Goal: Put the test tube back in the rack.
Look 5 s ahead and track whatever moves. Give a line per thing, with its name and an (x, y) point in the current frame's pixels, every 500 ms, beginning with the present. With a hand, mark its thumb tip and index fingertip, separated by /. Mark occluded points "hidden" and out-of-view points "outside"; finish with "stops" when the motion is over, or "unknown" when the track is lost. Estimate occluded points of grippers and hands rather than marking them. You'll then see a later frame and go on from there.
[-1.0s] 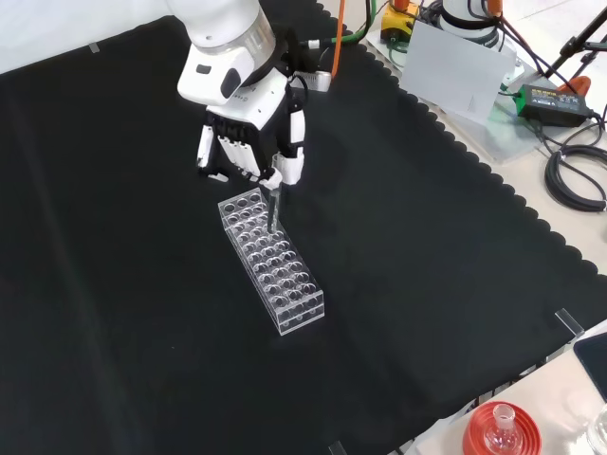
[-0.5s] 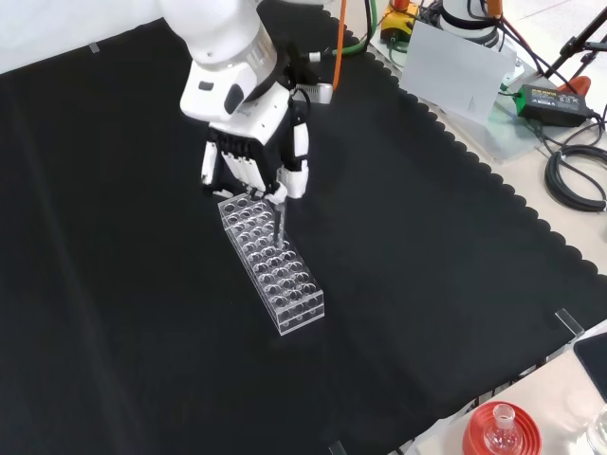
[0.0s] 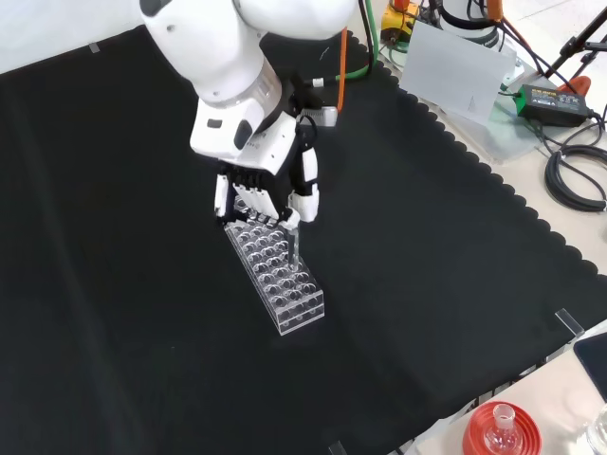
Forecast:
clear glass test tube: (293, 232) (297, 245) (296, 246) (295, 246) (292, 250) (290, 253) (289, 255) (288, 258) (288, 260) (287, 263) (287, 266)
white five-fingered robot hand: (298, 207)/(291, 222) (299, 219)/(294, 235) (297, 220)/(293, 237) (296, 222)/(291, 238) (293, 225)/(288, 242) (291, 229)/(286, 246) (290, 232)/(285, 249) (289, 236)/(285, 253) (289, 238)/(284, 255) (288, 241)/(283, 258) (289, 245)/(283, 262)

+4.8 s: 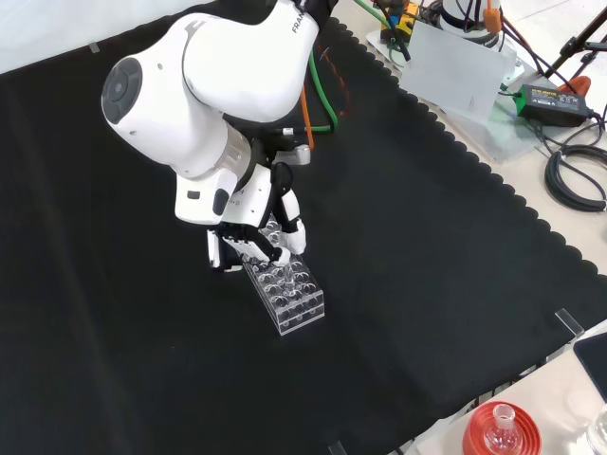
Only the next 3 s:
clear glass test tube: (287, 264) (287, 269) (289, 273) (290, 278) stops
white five-fingered robot hand: (288, 243)/(283, 260) (289, 247)/(284, 264) (291, 252)/(285, 269) (293, 257)/(287, 273) (301, 258)/(283, 284) (318, 257)/(273, 301) (324, 255)/(269, 308)

